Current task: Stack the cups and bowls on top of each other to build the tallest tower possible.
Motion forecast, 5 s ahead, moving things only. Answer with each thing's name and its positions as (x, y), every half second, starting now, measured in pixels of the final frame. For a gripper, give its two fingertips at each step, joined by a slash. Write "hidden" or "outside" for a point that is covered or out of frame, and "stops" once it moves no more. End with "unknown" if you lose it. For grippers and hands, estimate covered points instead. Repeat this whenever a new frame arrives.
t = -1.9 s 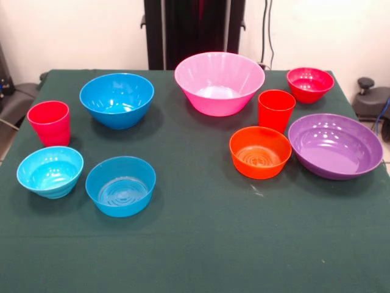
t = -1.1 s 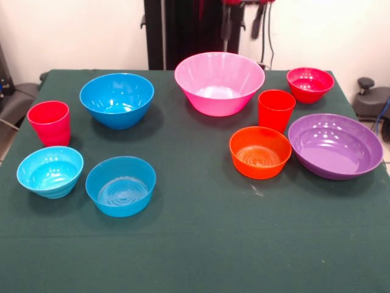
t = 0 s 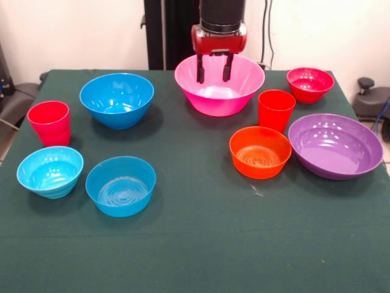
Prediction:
gripper: (223, 81)/(205, 82) (213, 80)/(193, 80) (194, 77)/(173, 76) (177, 86)/(155, 84) (169, 100)/(146, 97) (161, 108)/(138, 105) stops

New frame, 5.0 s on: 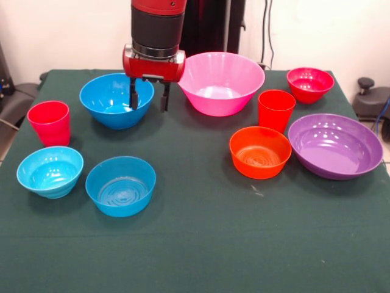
gripper: (160, 111)/(139, 108) (154, 115)/(132, 112) (145, 124)/(121, 122) (137, 131)/(112, 129) (122, 141)/(95, 139) (121, 151)/(95, 149) (119, 156)/(93, 155) (109, 157)/(83, 156) (106, 159)/(79, 157) (96, 166)/(68, 164) (88, 182)/(60, 181)

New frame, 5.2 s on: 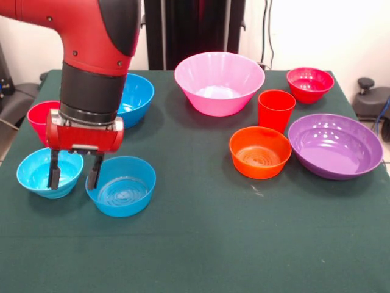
light blue ribbed bowl: (50, 172) (46, 171) (41, 169) (25, 162) (20, 160) (27, 160) (39, 160) (45, 156) (50, 152) (49, 152) (45, 154)
translucent blue flat-bottomed bowl: (121, 186) (113, 186) (103, 187) stops
gripper: (89, 188)/(61, 187) (90, 190)/(65, 189) (73, 172)/(49, 166) (45, 147)/(22, 136) (39, 142)/(17, 131) (54, 147)/(34, 136) (67, 149)/(49, 140) (87, 152)/(69, 144) (98, 157)/(80, 150) (100, 157)/(80, 150) (97, 157)/(76, 152)

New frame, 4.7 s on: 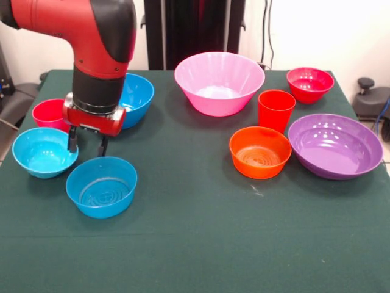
gripper: (98, 157)/(77, 151) (95, 156)/(73, 151) (87, 150)/(64, 143) (62, 143)/(38, 135) (52, 146)/(29, 138) (61, 143)/(38, 135) (73, 131)/(51, 124) (88, 135)/(66, 129) (99, 142)/(77, 137) (105, 148)/(84, 144) (104, 149)/(82, 145)

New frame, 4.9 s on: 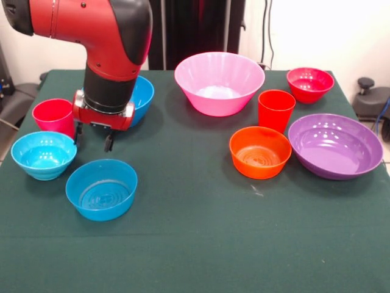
light blue ribbed bowl: (44, 155) (37, 158) (35, 159) (35, 159) (35, 159) (40, 154) (34, 159) (32, 161) (32, 161) (37, 153) (42, 145)
gripper: (105, 150)/(84, 146) (98, 149)/(77, 145) (86, 150)/(64, 145) (78, 152)/(56, 147) (82, 156)/(60, 152) (88, 167)/(67, 164) (69, 168)/(65, 167) (60, 169)/(60, 169) (60, 169)/(60, 169) (65, 161)/(65, 161) (71, 151)/(71, 151)

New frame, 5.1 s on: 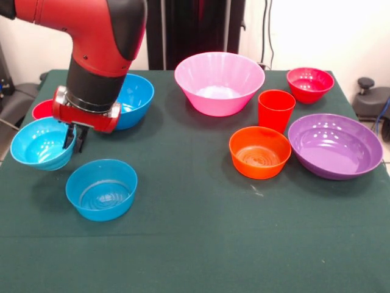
light blue ribbed bowl: (43, 143) (54, 139) (76, 136) (90, 132) (99, 132) (123, 131) (162, 138) (167, 153) (161, 167) (158, 172) (158, 173)
gripper: (74, 150)/(74, 150) (85, 146)/(85, 146) (104, 144)/(104, 144) (119, 140)/(119, 140) (127, 140)/(127, 140) (151, 139)/(151, 139) (191, 147)/(191, 147) (198, 158)/(198, 158) (182, 178)/(182, 178) (180, 186)/(180, 186) (179, 187)/(179, 187)

